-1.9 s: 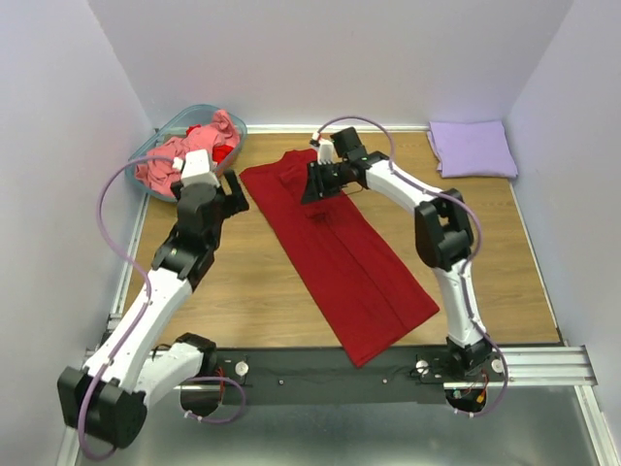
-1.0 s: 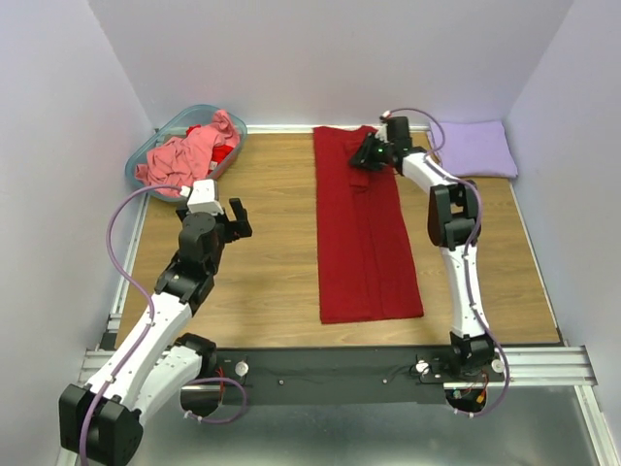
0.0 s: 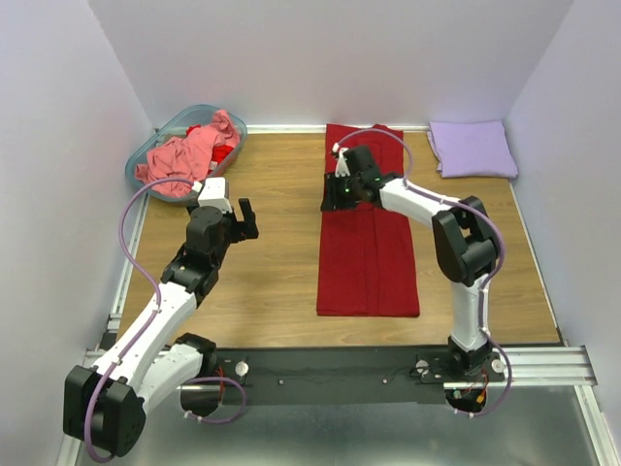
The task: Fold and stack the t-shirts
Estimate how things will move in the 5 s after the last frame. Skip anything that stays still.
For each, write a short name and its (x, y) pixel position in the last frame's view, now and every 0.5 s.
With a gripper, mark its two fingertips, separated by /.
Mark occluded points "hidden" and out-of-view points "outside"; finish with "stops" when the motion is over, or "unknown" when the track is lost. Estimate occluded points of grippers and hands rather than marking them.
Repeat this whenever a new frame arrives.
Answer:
dark red t-shirt: (368, 223) (368, 223) (358, 228) (339, 238) (339, 238) (338, 238) (337, 237) (338, 234) stops
robot's left gripper: (221, 215)/(252, 213) (221, 214)/(252, 212) (220, 214)/(252, 213) (222, 216)/(253, 214) (250, 208)/(275, 207) (291, 200)/(308, 201) (297, 199)/(313, 199) (282, 201)/(301, 201) (274, 270)/(293, 271) (275, 284)/(295, 284) (276, 297)/(296, 298)
robot's right gripper: (323, 208)/(332, 207) (319, 200)/(329, 198) (309, 205)/(318, 202) (283, 221)/(293, 217) (340, 210)/(351, 208) (378, 274)/(386, 274) (370, 287)/(377, 287) (381, 286)/(394, 288) (395, 314)/(402, 315) (393, 316)/(399, 317) (393, 321)/(399, 322)

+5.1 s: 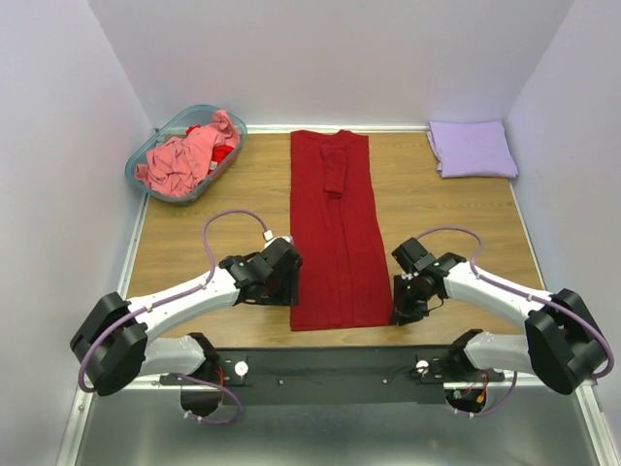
dark red t-shirt: (339, 232) (339, 232) (339, 232) (339, 232) (339, 232) (339, 232) (339, 232) (339, 232) (339, 232) (336, 239) (332, 248)
robot's left gripper: (278, 301)/(297, 302) (279, 303)/(298, 305) (279, 307)/(298, 309) (279, 311)/(299, 313) (279, 312)/(299, 314) (280, 312)/(299, 315) (282, 315)/(300, 318) (289, 322)/(297, 324) (290, 325)/(297, 327) (298, 331)/(298, 331) (303, 331)/(303, 331)
robot's right gripper: (392, 321)/(398, 322) (394, 307)/(400, 308) (395, 320)/(401, 321) (393, 320)/(399, 321) (391, 313)/(396, 314) (389, 319)/(395, 320) (389, 320)/(389, 320) (390, 319)/(390, 319) (390, 319)/(390, 319) (387, 324)/(387, 324) (374, 311)/(374, 311)

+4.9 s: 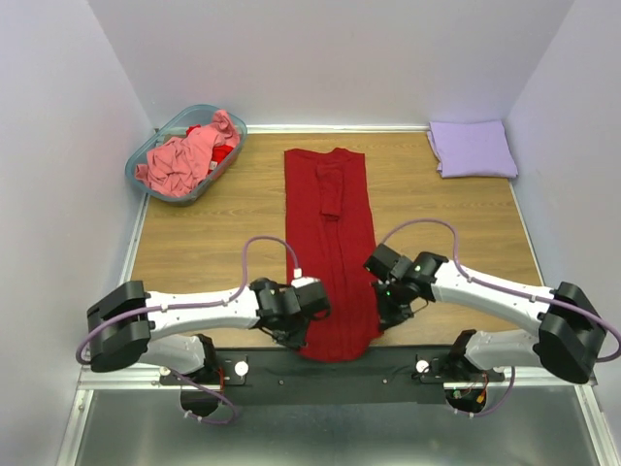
dark red t-shirt: (332, 254) (332, 222) (331, 216) (330, 212) (330, 212) (330, 212) (330, 212) (330, 212) (327, 218) (323, 231) (322, 235)
robot's left gripper: (299, 348)/(299, 348) (296, 248)/(296, 248) (287, 227)/(287, 227) (286, 215)/(286, 215) (286, 218)/(286, 218) (281, 207)/(293, 206) (318, 247)/(320, 247) (319, 251)/(321, 251) (315, 265)/(317, 266) (304, 267)/(310, 267) (292, 282)/(293, 282)
robot's right gripper: (380, 327)/(380, 327) (376, 243)/(376, 243) (380, 225)/(380, 225) (380, 213)/(380, 213) (377, 212)/(377, 212) (373, 208)/(380, 207) (347, 221)/(347, 221) (340, 226)/(340, 226) (336, 195)/(336, 195) (345, 217)/(345, 217) (364, 282)/(364, 282)

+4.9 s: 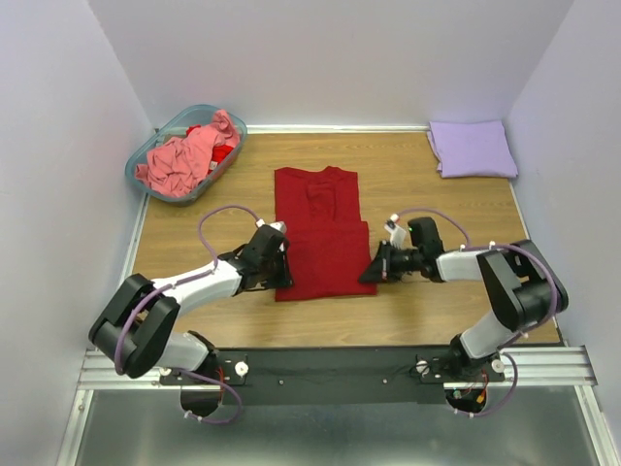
robot's left gripper: (291, 282)/(292, 282) (283, 276)/(289, 275) (271, 254)/(280, 252) (269, 259)/(282, 257) (265, 268)/(283, 265) (266, 274)/(286, 272) (269, 277)/(288, 276) (269, 277)/(289, 276) (269, 278)/(289, 277) (268, 281)/(288, 281) (273, 287)/(290, 288)
robot's right gripper: (359, 278)/(359, 278) (364, 272)/(365, 272) (319, 295)/(320, 295) (323, 281)/(324, 281) (360, 278)/(371, 279) (370, 294)/(384, 294) (368, 294)/(379, 294) (368, 291)/(379, 290) (368, 294)/(380, 293) (370, 293)/(371, 293) (370, 293)/(370, 293)

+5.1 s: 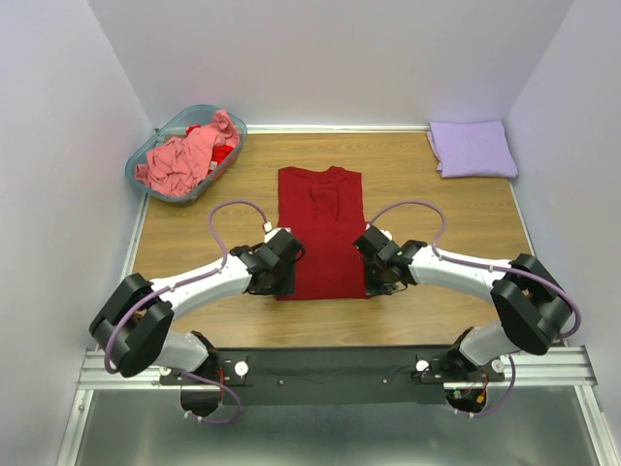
dark red t-shirt: (324, 234) (324, 234) (324, 234) (319, 285) (320, 261) (318, 249) (316, 244) (314, 240) stops
robot's left gripper: (272, 290)/(289, 291) (273, 294)/(287, 295) (285, 294)/(285, 294) (291, 353)/(291, 353) (285, 291)/(285, 291) (274, 257)/(274, 257) (264, 238)/(264, 238) (260, 233)/(260, 233) (244, 232)/(261, 228) (266, 235)/(274, 234) (280, 270)/(283, 269)
robot's right gripper: (370, 293)/(370, 293) (370, 293)/(370, 293) (370, 293)/(370, 293) (379, 336)/(379, 336) (379, 267)/(379, 267) (370, 223)/(370, 223) (359, 204)/(359, 204) (351, 204)/(351, 204) (346, 201)/(358, 198) (337, 210)/(344, 210) (349, 248)/(353, 251)

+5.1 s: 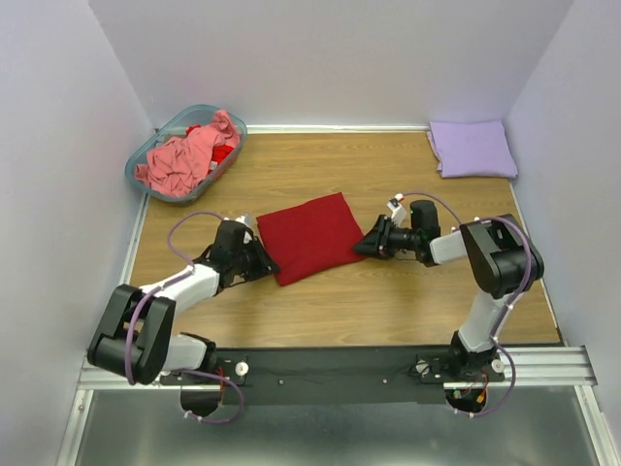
dark red t-shirt: (313, 237) (313, 239) (313, 238) (313, 238) (313, 238) (313, 238) (313, 238) (311, 239) (310, 240) (316, 233) (326, 221)
robot's left gripper: (275, 268)/(278, 267) (239, 231)/(261, 225) (229, 228)/(253, 223) (260, 228)/(283, 228) (340, 237)/(355, 245) (351, 247)/(363, 257) (358, 253)/(358, 254) (355, 253)/(355, 253) (354, 250)/(354, 250) (351, 246)/(358, 250) (288, 186)/(312, 191)
robot's right gripper: (352, 248)/(356, 251) (299, 228)/(305, 230) (285, 245)/(292, 251) (330, 204)/(342, 209) (402, 215)/(423, 225) (403, 220)/(424, 230) (395, 222)/(415, 231) (364, 231)/(378, 241) (333, 242)/(342, 247) (339, 247)/(339, 247) (360, 214)/(360, 214)

